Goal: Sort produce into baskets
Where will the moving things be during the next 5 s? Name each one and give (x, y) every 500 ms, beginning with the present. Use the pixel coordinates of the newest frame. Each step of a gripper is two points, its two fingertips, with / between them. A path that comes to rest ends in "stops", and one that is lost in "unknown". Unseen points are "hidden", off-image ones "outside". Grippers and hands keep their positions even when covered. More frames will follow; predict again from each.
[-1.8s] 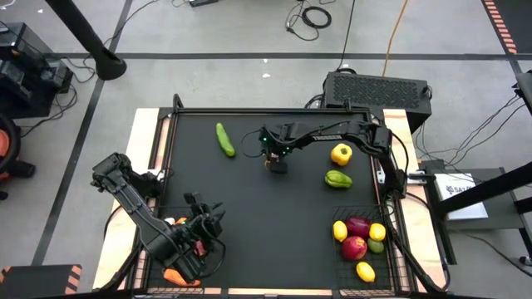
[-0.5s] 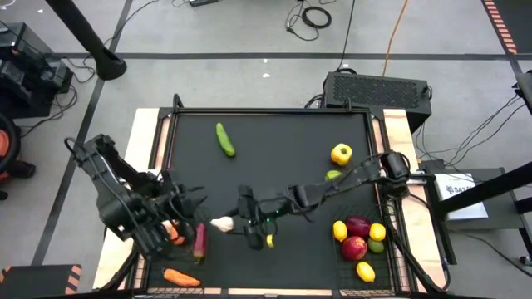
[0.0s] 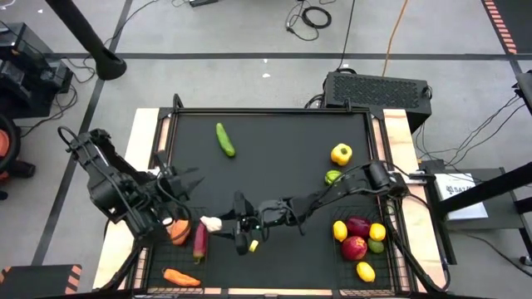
white garlic bulb: (212, 223) (203, 226) (191, 236) (180, 246) (168, 257) stops
left gripper: (199, 169)/(205, 178) (201, 162)/(207, 171) (203, 166)/(209, 175) (206, 170)/(210, 178) (208, 174)/(212, 182) (221, 169)/(227, 177) (235, 165)/(242, 173) (239, 167)/(245, 174) (240, 170)/(245, 177) stops
right gripper: (212, 233)/(214, 217) (202, 235)/(205, 219) (231, 231)/(232, 213) (259, 226)/(260, 208) (288, 222)/(288, 202) (305, 205)/(305, 186) (322, 188)/(322, 169) (329, 186)/(328, 167) (333, 187)/(331, 169) (336, 187)/(333, 169) (339, 185)/(335, 168)

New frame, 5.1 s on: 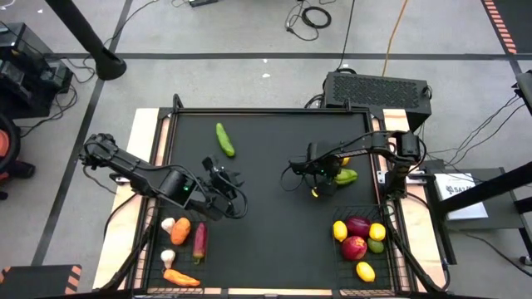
green chayote: (343, 177) (343, 181) (341, 189) (339, 195) (341, 194) (343, 194) (341, 194) (296, 193) (242, 198) (214, 214) (198, 233)
left gripper: (240, 173)/(244, 181) (240, 173)/(244, 181) (240, 172)/(244, 181) (239, 173)/(243, 181) (238, 176)/(243, 184) (238, 178)/(242, 186) (238, 178)/(242, 186) (232, 177)/(236, 186) (214, 167)/(219, 176) (205, 160)/(210, 169) (204, 159)/(209, 168)
right gripper: (340, 185)/(335, 168) (337, 189)/(334, 171) (331, 194)/(328, 174) (328, 198)/(325, 178) (335, 201)/(334, 182) (338, 200)/(338, 184) (335, 200)/(335, 184) (293, 201)/(293, 183) (241, 208)/(243, 188) (223, 218)/(226, 197) (223, 227)/(225, 206)

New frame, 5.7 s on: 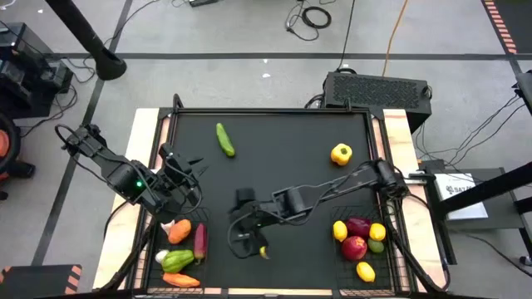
green cucumber: (224, 140) (224, 140) hidden hidden (224, 140) (224, 140) (224, 139) (224, 139) (226, 139) (229, 141) (230, 151)
left gripper: (204, 158)/(209, 166) (224, 155)/(230, 165) (244, 140)/(255, 147) (239, 138)/(257, 139) (227, 146)/(250, 144) (223, 148)/(246, 147) (219, 151)/(242, 149) (219, 151)/(239, 150) (220, 152)/(237, 151) (222, 152)/(236, 152) (222, 160)/(235, 162)
right gripper: (223, 240)/(224, 219) (275, 197)/(280, 179) (288, 177)/(297, 158) (301, 184)/(307, 162) (309, 190)/(313, 167) (307, 193)/(312, 169) stops

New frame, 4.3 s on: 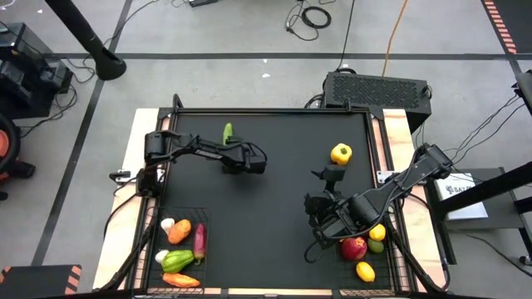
green cucumber: (228, 140) (230, 141) (228, 168) (195, 217) (184, 236) (190, 239) (200, 239) stops
left gripper: (222, 152)/(235, 152) (223, 152)/(236, 153) (219, 174)/(232, 178) (184, 216)/(191, 227) (173, 238)/(182, 247) (175, 234)/(189, 253) (184, 211)/(205, 242) (202, 176)/(224, 196) (212, 159)/(233, 174) (216, 152)/(236, 168) (221, 145)/(238, 162)
right gripper: (306, 194)/(311, 171) (306, 194)/(311, 171) (306, 194)/(311, 171) (306, 194)/(311, 171) (305, 195)/(310, 172) (302, 195)/(307, 173) (303, 189)/(309, 167) (311, 175)/(316, 153) (319, 169)/(324, 147) (326, 167)/(332, 145) (334, 166)/(340, 144)

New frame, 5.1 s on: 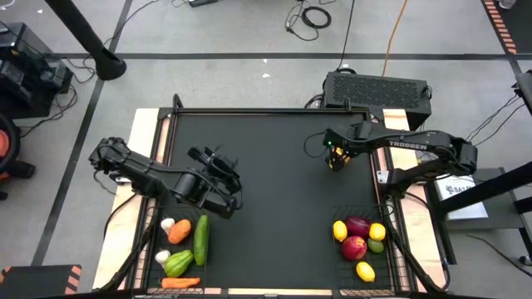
yellow bell pepper: (341, 154) (341, 154) (342, 152) (344, 151) (344, 150) (344, 150) (342, 150) (341, 150) (337, 154) (312, 170) (273, 197)
left gripper: (222, 144)/(239, 160) (222, 144)/(239, 160) (222, 144)/(239, 160) (222, 144)/(239, 160) (222, 144)/(239, 160) (222, 144)/(239, 160) (222, 144)/(239, 160) (222, 144)/(239, 160) (221, 144)/(239, 160) (219, 150)/(236, 166) (212, 151)/(228, 168)
right gripper: (335, 165)/(342, 144) (337, 165)/(344, 143) (340, 163)/(346, 142) (341, 162)/(347, 141) (342, 161)/(347, 140) (341, 161)/(347, 140) (340, 160)/(346, 141) (338, 159)/(344, 141) (334, 163)/(339, 145) (311, 180)/(314, 161) (275, 206)/(276, 187)

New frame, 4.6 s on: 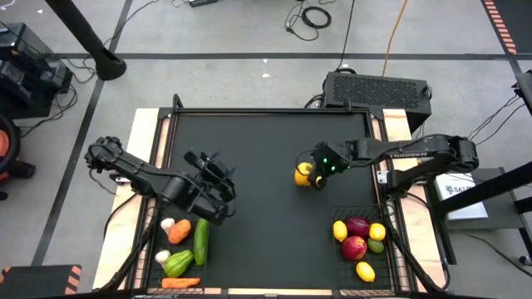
yellow bell pepper: (306, 174) (265, 203) (224, 231) (198, 252) (195, 264) (191, 277) stops
left gripper: (219, 152)/(235, 168) (211, 151)/(226, 167) (203, 149)/(217, 167) (199, 150)/(212, 168) (201, 153)/(213, 172) (203, 156)/(214, 175) (221, 160)/(228, 173) (240, 164)/(243, 171) (252, 169)/(252, 170) (238, 172)/(238, 174) (225, 173)/(225, 174)
right gripper: (306, 184)/(308, 164) (267, 212)/(268, 193) (229, 239)/(228, 221) (214, 253)/(214, 234) (236, 247)/(236, 227) (258, 240)/(258, 219) (274, 219)/(275, 205) (290, 197)/(291, 190) (305, 181)/(305, 179) (310, 182)/(310, 180) (313, 182)/(313, 180)

